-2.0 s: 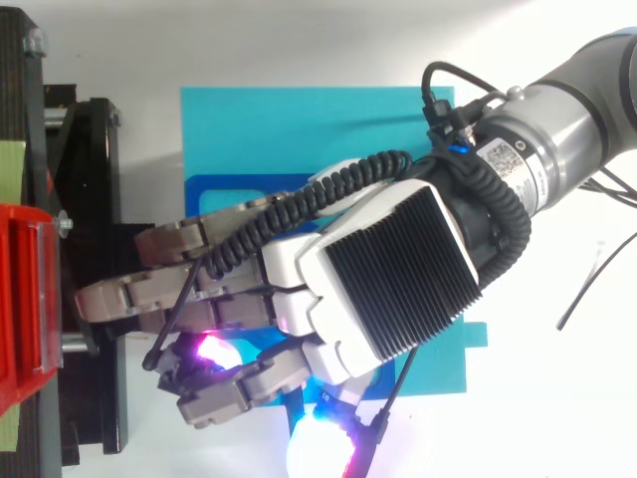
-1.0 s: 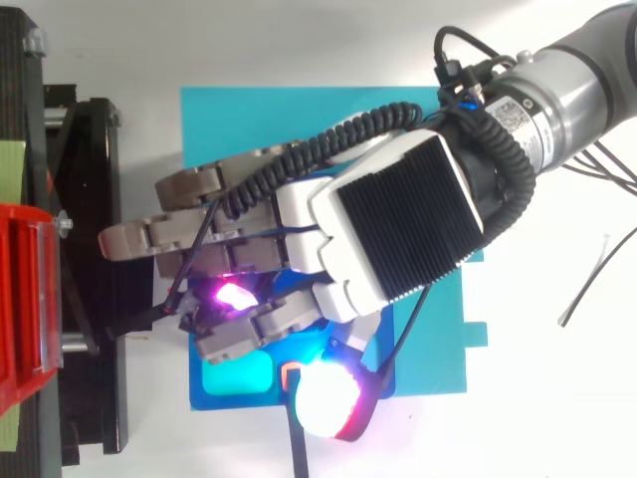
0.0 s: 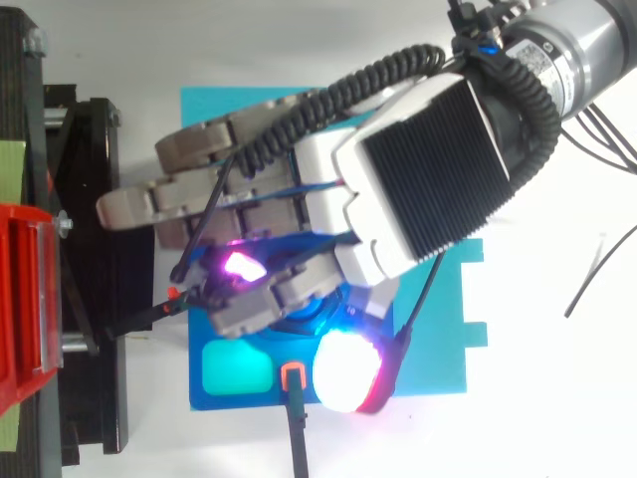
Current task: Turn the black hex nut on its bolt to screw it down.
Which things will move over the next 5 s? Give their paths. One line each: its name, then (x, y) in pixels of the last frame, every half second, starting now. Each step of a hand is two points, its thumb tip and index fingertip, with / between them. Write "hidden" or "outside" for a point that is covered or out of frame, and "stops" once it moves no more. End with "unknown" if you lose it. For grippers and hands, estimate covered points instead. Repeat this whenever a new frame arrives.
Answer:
five-fingered robot hand: (344, 374)/(239, 277) (324, 456)/(213, 364) (327, 443)/(221, 351) (330, 431)/(229, 338) (332, 418)/(237, 325) (331, 428)/(236, 335) (330, 428)/(235, 335) (329, 411)/(236, 318) (333, 381)/(240, 289) (345, 332)/(247, 241) (341, 384)/(232, 288)

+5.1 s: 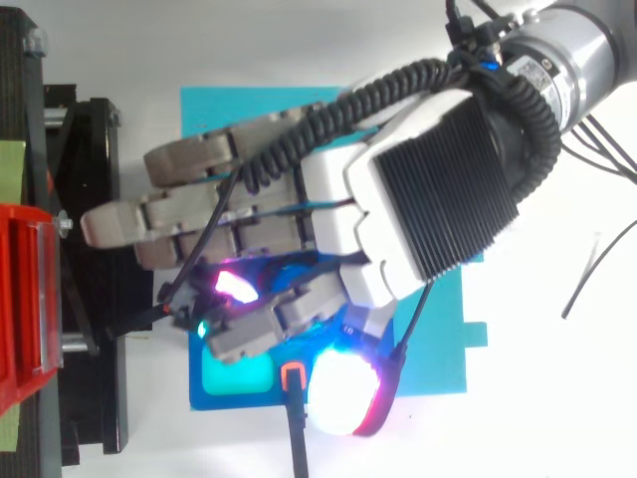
five-fingered robot hand: (340, 394)/(229, 298) (323, 440)/(208, 355) (315, 436)/(207, 363) (316, 420)/(218, 351) (321, 407)/(231, 335) (324, 394)/(236, 319) (330, 379)/(238, 301) (335, 363)/(241, 284) (336, 376)/(242, 297) (332, 440)/(231, 357) (335, 445)/(234, 362)

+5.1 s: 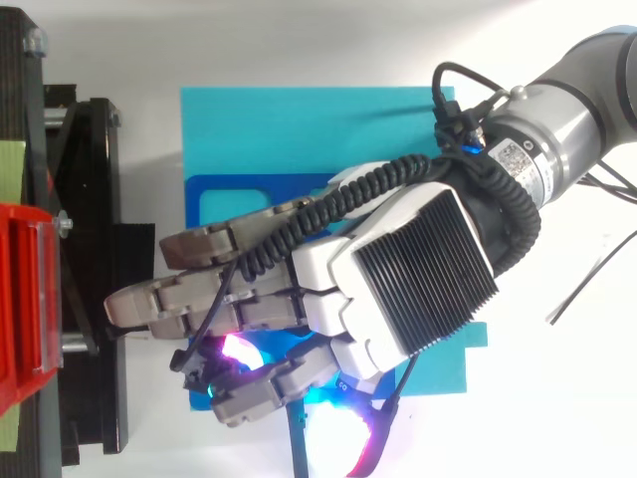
five-fingered robot hand: (336, 443)/(236, 361) (336, 421)/(238, 338) (336, 403)/(239, 318) (340, 388)/(241, 305) (342, 377)/(242, 296) (348, 366)/(246, 284) (329, 399)/(219, 341) (311, 434)/(192, 400) (315, 434)/(195, 396) (320, 423)/(188, 372) (324, 383)/(199, 334)

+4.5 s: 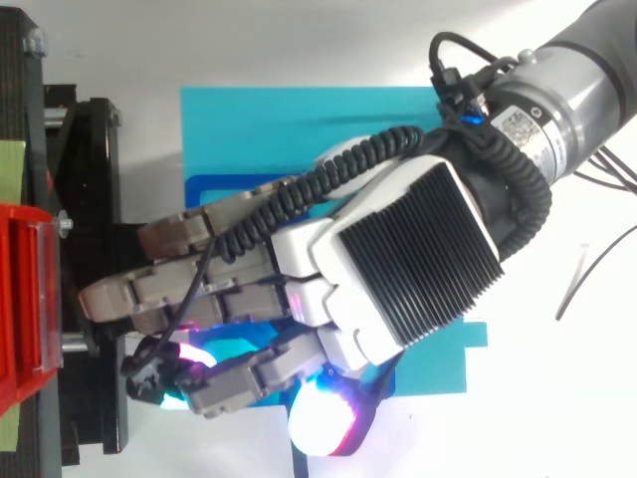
five-fingered robot hand: (320, 423)/(188, 372) (324, 383)/(199, 334) (333, 361)/(211, 310) (341, 369)/(215, 306) (338, 381)/(214, 312) (335, 396)/(223, 329) (333, 384)/(230, 329) (324, 373)/(237, 327) (313, 366)/(235, 325) stops

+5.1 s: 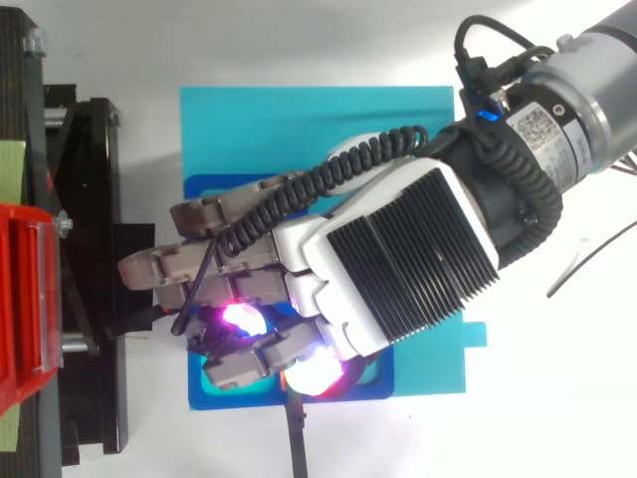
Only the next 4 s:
five-fingered robot hand: (312, 368)/(240, 327) (324, 384)/(213, 348) (382, 424)/(247, 377) (526, 391)/(369, 322) (602, 344)/(447, 257) (593, 298)/(455, 209) (606, 291)/(457, 213) (612, 294)/(460, 218) (612, 294)/(460, 218)

